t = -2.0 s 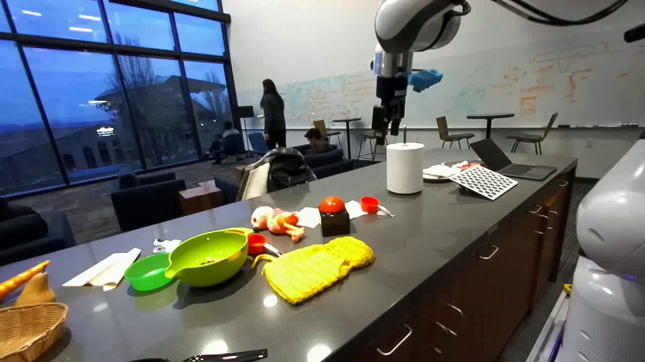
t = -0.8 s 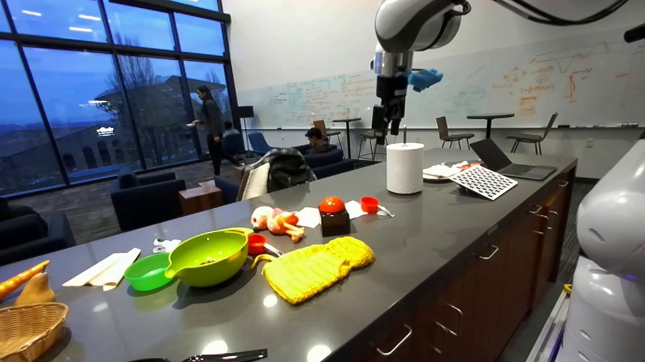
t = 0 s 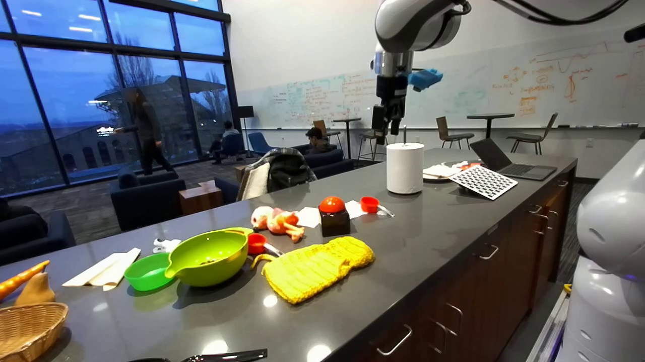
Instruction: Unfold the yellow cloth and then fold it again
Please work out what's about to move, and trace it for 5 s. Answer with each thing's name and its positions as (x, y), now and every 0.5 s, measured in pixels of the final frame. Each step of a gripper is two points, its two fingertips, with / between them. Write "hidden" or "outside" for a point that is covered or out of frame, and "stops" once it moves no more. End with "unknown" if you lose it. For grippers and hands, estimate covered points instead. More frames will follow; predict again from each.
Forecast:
gripper: (393, 136)/(381, 145) (393, 136)/(381, 145) (393, 136)/(381, 145) (393, 136)/(381, 145) (393, 136)/(381, 145) (393, 136)/(381, 145) (383, 158)/(365, 165) (373, 188)/(351, 197) (379, 217)/(355, 227) (379, 221)/(355, 231) (378, 231)/(356, 242)

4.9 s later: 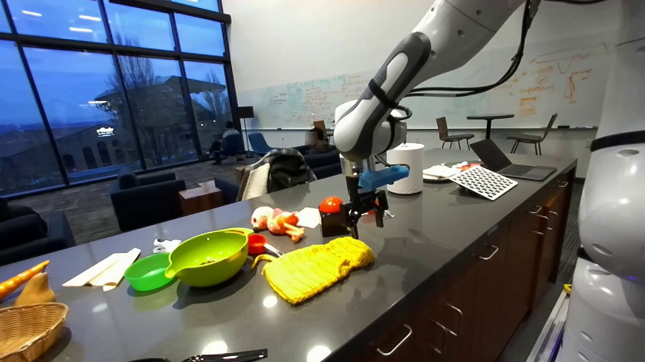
gripper: (379, 227)/(356, 238) (377, 240)/(356, 250) (377, 248)/(358, 258) (375, 250)/(361, 257) (368, 253)/(366, 255) (365, 252)/(363, 253) (356, 228)/(354, 230) (336, 215)/(335, 217) (319, 228)/(317, 230) (315, 250)/(313, 252) (316, 273)/(314, 274)

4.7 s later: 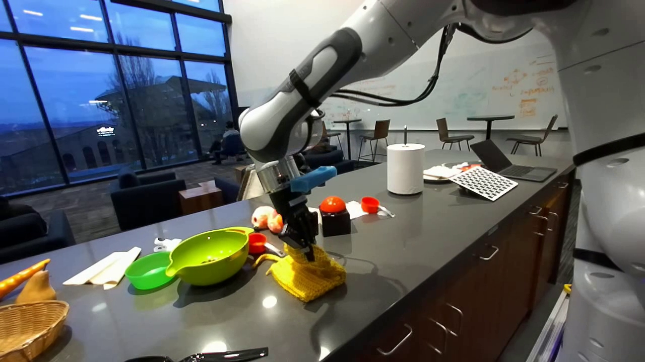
gripper: (315, 258)/(313, 260) (318, 279)/(316, 281) (322, 284)/(316, 289) (320, 267)/(305, 281) (319, 244)/(300, 260) (335, 243)/(314, 259) (346, 248)/(325, 263) (345, 247)/(324, 262) (334, 252)/(313, 269) (327, 255)/(309, 275) (308, 258)/(290, 278)

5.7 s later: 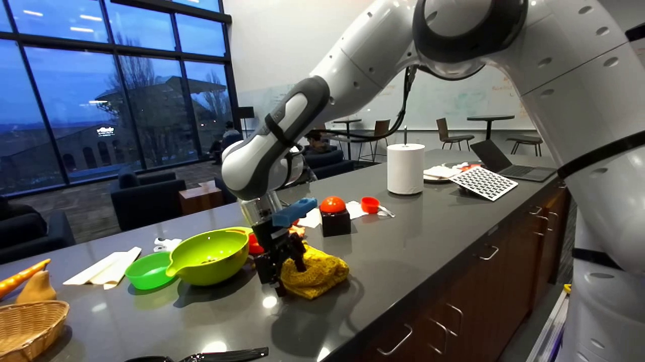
yellow knitted cloth: (309, 273) (309, 273) (309, 273) (309, 273) (308, 273) (309, 265) (311, 259) (314, 265) (316, 273) stops
gripper: (303, 274)/(284, 294) (304, 278)/(286, 297) (302, 281)/(294, 288) (299, 283)/(297, 285) (299, 279)/(297, 281) (300, 262)/(298, 264) (305, 248)/(303, 250) (308, 259)/(306, 261) (314, 278)/(311, 279) (316, 281)/(311, 284) (319, 270)/(304, 280)

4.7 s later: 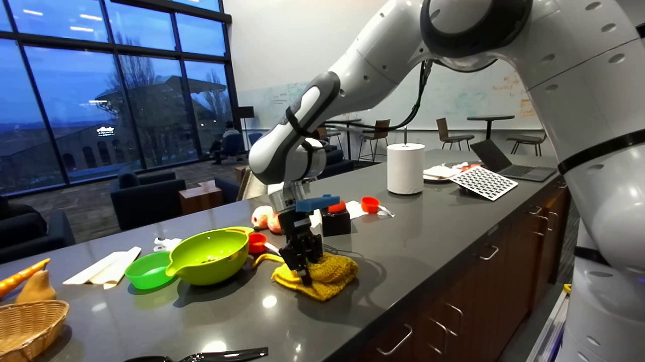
yellow knitted cloth: (316, 276) (316, 273) (316, 273) (316, 273) (316, 272) (316, 272) (316, 272) (316, 271) (322, 269) (328, 264) (345, 235)
gripper: (318, 279)/(309, 284) (319, 263)/(302, 275) (320, 243)/(301, 257) (335, 243)/(313, 258) (351, 263)/(327, 277) (356, 275)/(331, 289) (355, 282)/(337, 293) (349, 288)/(345, 290) (366, 267)/(364, 269) (372, 236)/(370, 238) (365, 204)/(364, 206)

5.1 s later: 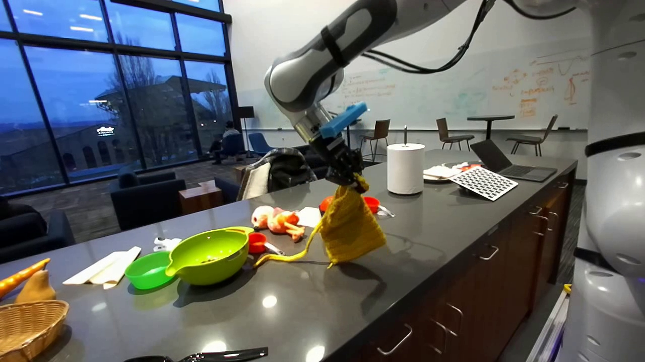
yellow knitted cloth: (350, 226) (346, 208) (338, 227) (329, 249) (314, 267) (300, 279) (299, 282) stops
gripper: (365, 190)/(363, 192) (361, 170)/(359, 172) (343, 218)/(340, 220) (325, 258)/(322, 259) (300, 278)/(298, 280) (280, 283)/(276, 287) (292, 263)/(279, 276) (312, 240)/(289, 254) (327, 245)/(302, 256) (337, 252)/(312, 264) (344, 257)/(319, 268)

